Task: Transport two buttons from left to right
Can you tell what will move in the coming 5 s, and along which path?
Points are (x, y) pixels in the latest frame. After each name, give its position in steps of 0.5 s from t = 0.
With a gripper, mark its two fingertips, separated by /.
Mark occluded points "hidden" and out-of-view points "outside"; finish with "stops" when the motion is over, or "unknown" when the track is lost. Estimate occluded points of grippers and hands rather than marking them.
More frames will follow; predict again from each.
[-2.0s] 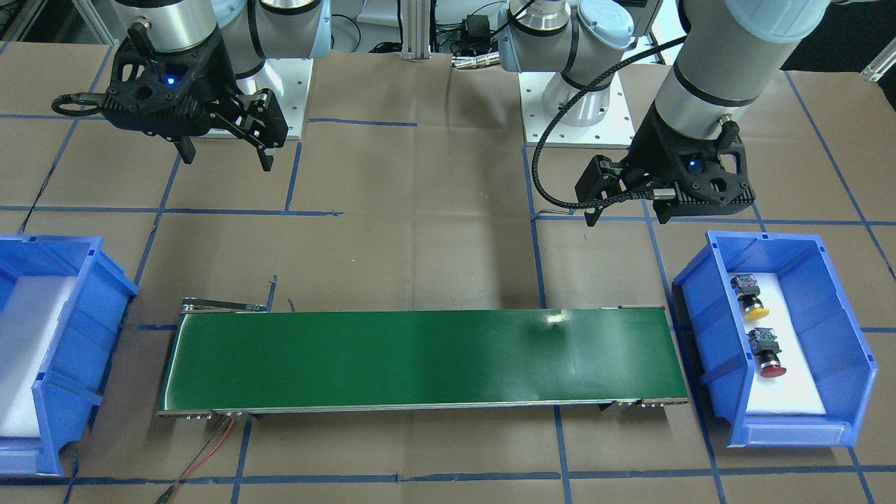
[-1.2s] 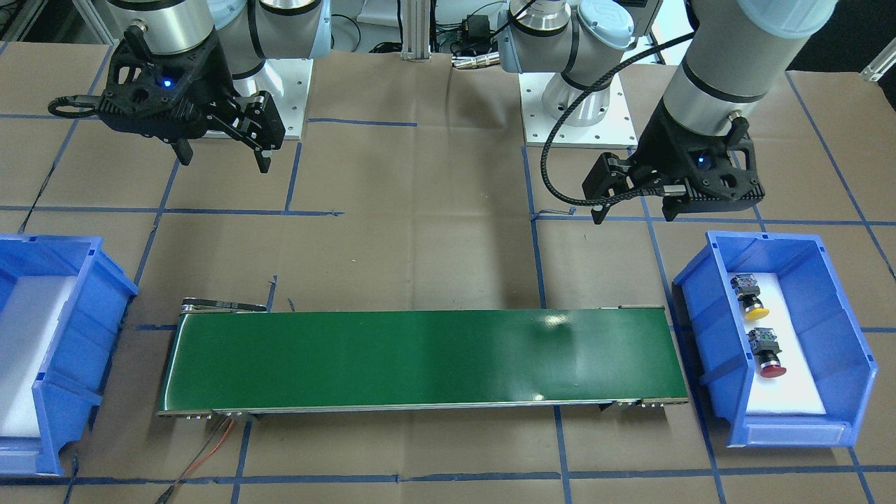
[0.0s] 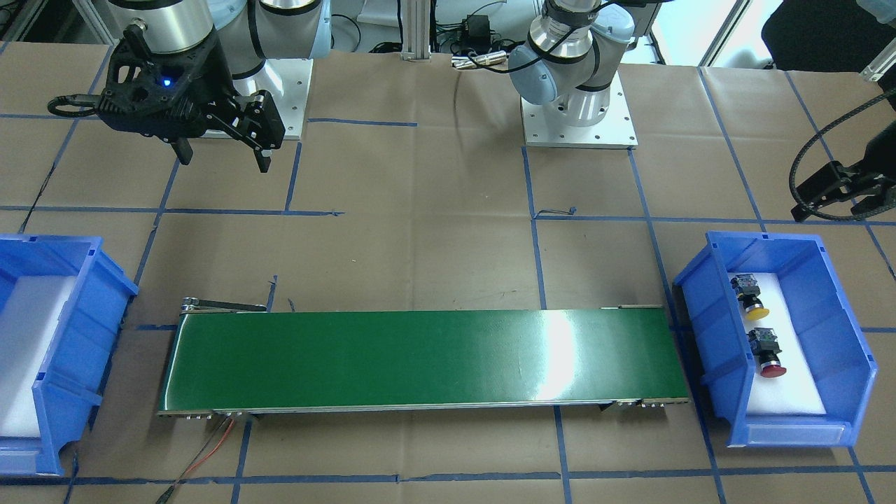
yellow push button: (750, 295) (750, 295) (750, 295) (750, 295) (750, 295) (749, 295) (776, 290) (812, 284) (849, 277) (790, 292) (710, 313)
robot's left gripper: (851, 217)/(795, 219) (826, 240)/(773, 240) (803, 271)/(753, 268) (784, 294)/(736, 290) (774, 300)/(729, 297) (758, 297)/(725, 295) (761, 298)/(741, 298) (813, 286)/(791, 285) (853, 275)/(829, 273) (800, 300)/(773, 296) (703, 309)/(677, 308)

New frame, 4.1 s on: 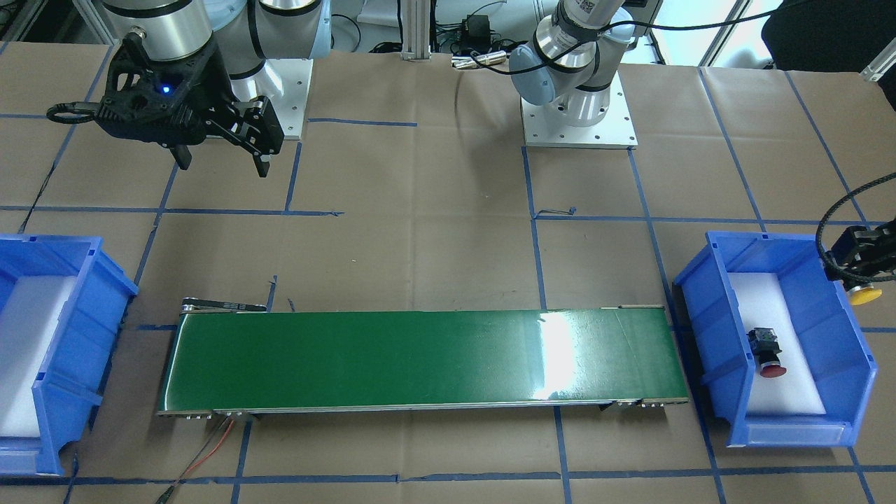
yellow push button: (855, 276) (775, 296) (695, 317) (654, 329) (634, 337) (614, 344) (597, 342) (582, 342) (569, 342) (556, 342) (544, 342)
robot's left gripper: (851, 278)/(826, 276) (782, 303)/(755, 300) (690, 312)/(664, 311) (641, 340)/(618, 340) (629, 338)/(606, 337) (652, 343)/(605, 342) (708, 333)/(646, 331) (766, 330)/(701, 328) (864, 326)/(802, 322) (873, 318)/(815, 314) (831, 330)/(777, 326)

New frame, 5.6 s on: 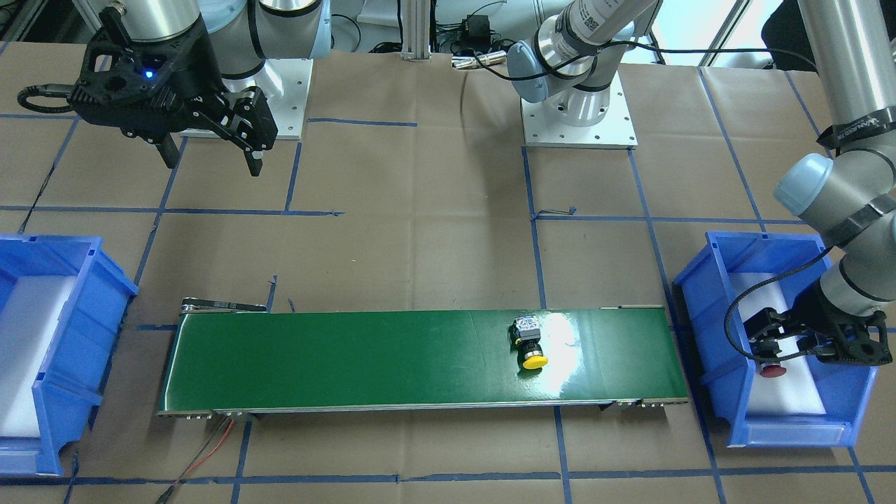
yellow push button: (529, 343) (516, 343) (503, 343) (490, 343) (477, 343) (464, 344) (450, 344) (435, 345) (420, 345) (405, 346) (391, 346)
red push button: (766, 351) (766, 351) (782, 343) (813, 328) (844, 314) (773, 320) (697, 327) (658, 334) (640, 343) (633, 348) (635, 351)
robot's left gripper: (799, 347)/(749, 344) (792, 353)/(745, 350) (790, 357)/(768, 356) (842, 332)/(818, 331) (864, 315)/(839, 314) (792, 325)/(767, 327) (702, 325)/(677, 329) (660, 346)/(637, 351) (645, 351)/(623, 354) stops

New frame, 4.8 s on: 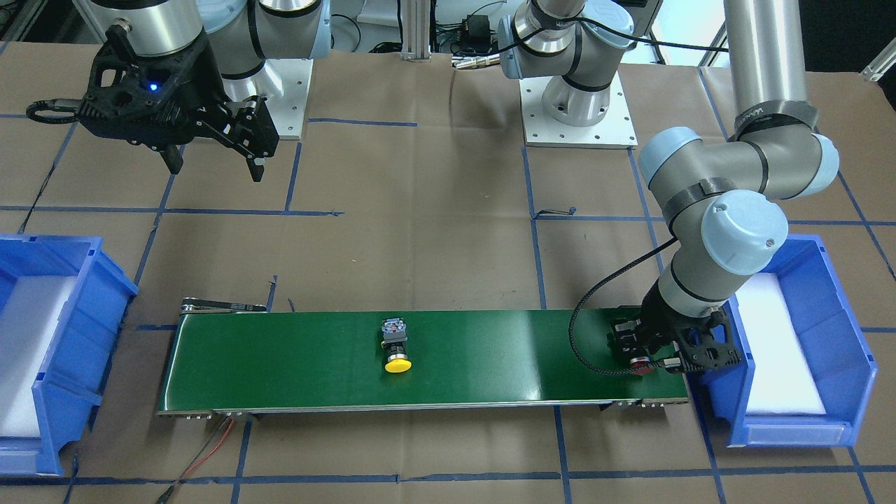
yellow push button: (396, 346) (382, 346) (367, 346) (352, 346) (337, 346) (323, 347) (308, 347) (293, 348) (277, 349) (268, 349) (165, 340)
red push button: (634, 349) (634, 354) (619, 354) (604, 354) (589, 354) (576, 355) (562, 356) (547, 356) (532, 357) (519, 357) (505, 357)
robot's left gripper: (648, 348)/(626, 351) (671, 355)/(630, 361) (704, 343)/(646, 352) (698, 288)/(631, 294) (676, 241)/(608, 244) (673, 234)/(605, 236) stops
robot's right gripper: (258, 180)/(185, 173) (258, 180)/(184, 173) (258, 180)/(184, 173) (257, 180)/(183, 173) (266, 235)/(196, 228) (276, 313)/(208, 307) (285, 348)/(221, 342) (295, 349)/(236, 343) (302, 349)/(246, 342) (296, 348)/(256, 344) (261, 346)/(237, 343)

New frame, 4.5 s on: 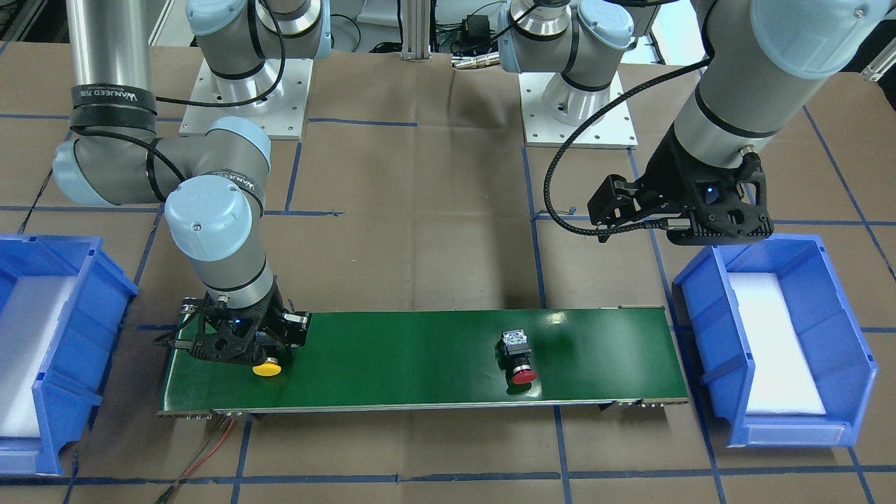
yellow push button: (267, 349) (158, 340) (49, 331) hidden hidden hidden (52, 312) stops
red push button: (518, 357) (504, 357) (489, 357) (475, 358) (461, 358) (446, 358) (432, 358) (417, 359) (402, 360) (386, 360) (372, 360)
robot's right gripper: (295, 348)/(256, 344) (257, 345)/(233, 342) (110, 329)/(83, 324) outside (24, 335)/outside (60, 323)/(38, 323) (69, 314)/(48, 313) (68, 314)/(19, 311) (5, 308)/outside outside (91, 265)/(15, 260)

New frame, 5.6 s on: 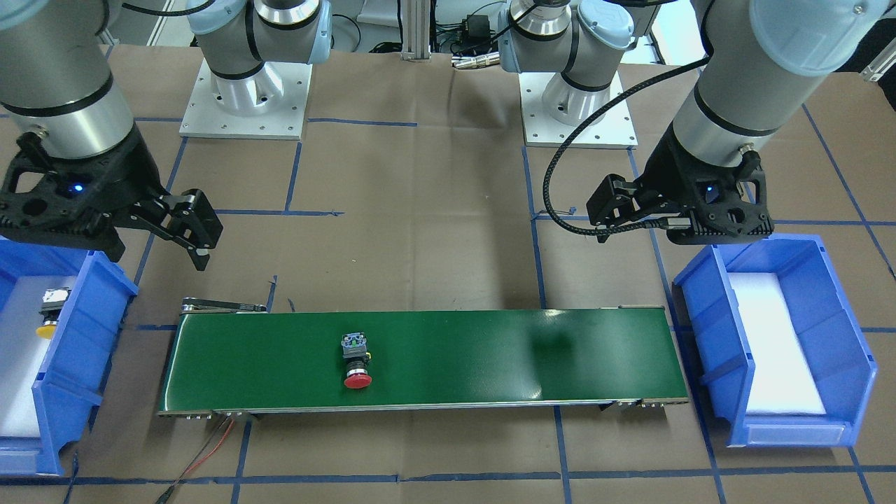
red push button: (356, 360) (342, 360) (329, 361) (315, 361) (302, 362) (288, 363) (275, 363) (262, 363) (186, 347) (127, 335) hidden
robot's right gripper: (201, 266)/(124, 258) (237, 298)/(167, 293) (251, 321)/(185, 316) (274, 342)/(212, 336) (293, 339)/(235, 332) (297, 339)/(240, 332) (306, 344)/(252, 338) (297, 356)/(250, 351) (256, 334)/(231, 332) (114, 324)/(83, 323) outside

